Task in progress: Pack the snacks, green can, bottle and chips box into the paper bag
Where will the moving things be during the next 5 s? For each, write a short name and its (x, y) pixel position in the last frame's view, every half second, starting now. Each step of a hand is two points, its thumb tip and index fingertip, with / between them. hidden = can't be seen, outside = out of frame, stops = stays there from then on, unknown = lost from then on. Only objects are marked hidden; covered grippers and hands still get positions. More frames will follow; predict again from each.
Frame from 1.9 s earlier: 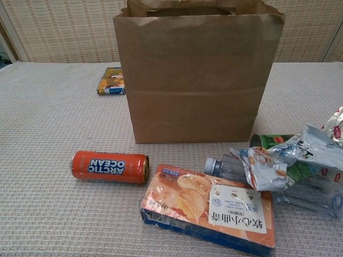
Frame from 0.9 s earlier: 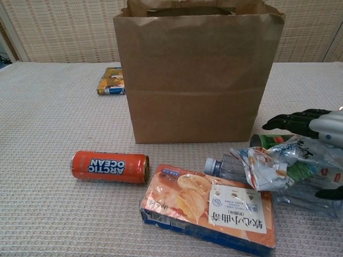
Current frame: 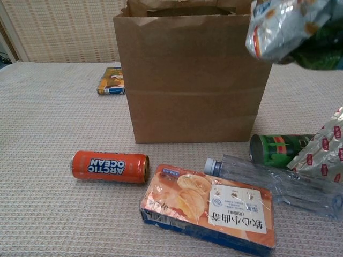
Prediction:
crumpled white and green snack bag: (303, 29) hidden (225, 4) hidden hidden hidden hidden hidden hidden hidden hidden
silver snack bag with red logos: (327, 151) (327, 151) (327, 151) (327, 151) (327, 151) (327, 151) (327, 151) (325, 130) (310, 51) hidden hidden
green chips can: (301, 151) (301, 151) (301, 151) (301, 151) (301, 151) (301, 151) (301, 151) (299, 142) stops
five-fingered robot hand: (303, 46)/(287, 21) outside (206, 6)/(192, 1) (204, 8)/(180, 0) outside outside (342, 161)/(317, 108) (337, 135)/(324, 102) outside outside outside

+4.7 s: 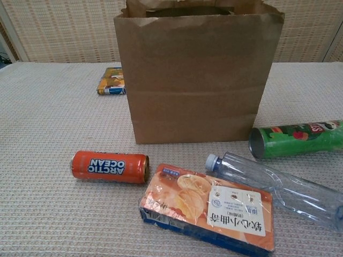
green chips can: (300, 139) (300, 139) (300, 139) (300, 139) (300, 139) (300, 138) (304, 103) hidden hidden (217, 3) hidden
five-fingered robot hand: outside (216, 13)/(198, 3) outside outside (342, 147)/(310, 96) (303, 151)/(278, 118) (301, 115)/(289, 85) outside outside outside outside

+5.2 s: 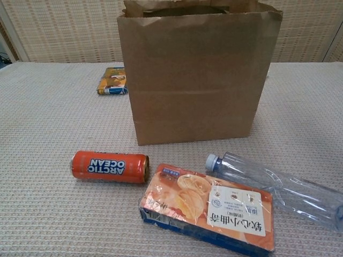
clear plastic bottle: (279, 189) (279, 189) (279, 189) (279, 189) (280, 191) (279, 125) (284, 21) hidden (239, 3) (236, 4) hidden
five-fingered robot hand: outside (342, 115)/(336, 52) (316, 173)/(279, 108) (293, 215)/(256, 147) (282, 215)/(257, 162) (270, 141)/(255, 110) (263, 32)/(258, 22) outside outside (202, 11)/(188, 0) outside

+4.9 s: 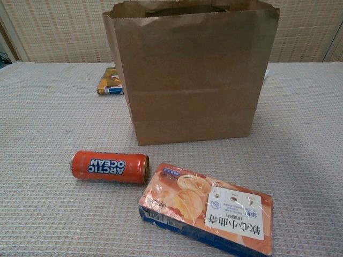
orange and blue cookie box: (207, 211) (207, 211) (207, 211) (207, 211) (207, 211) (207, 211) (213, 198) (213, 179) stops
five-fingered robot hand: outside outside (292, 78)/(247, 80) (265, 206)/(200, 214) (229, 244)/(174, 256) (220, 256)/(163, 256) (248, 253)/(198, 256) (278, 188)/(230, 193) (283, 215)/(225, 157) (259, 202)/(206, 146) (233, 200)/(190, 149)

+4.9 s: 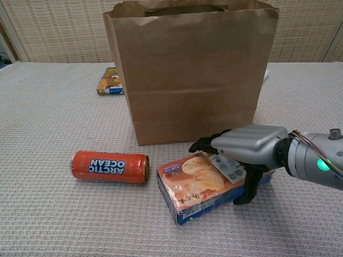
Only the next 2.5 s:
orange and blue cookie box: (213, 179) (210, 172) (198, 43) hidden hidden (196, 12)
five-fingered robot hand: (234, 202)/(190, 151) (229, 191)/(192, 140) (198, 49)/(182, 28) outside outside (213, 21)/(193, 5)

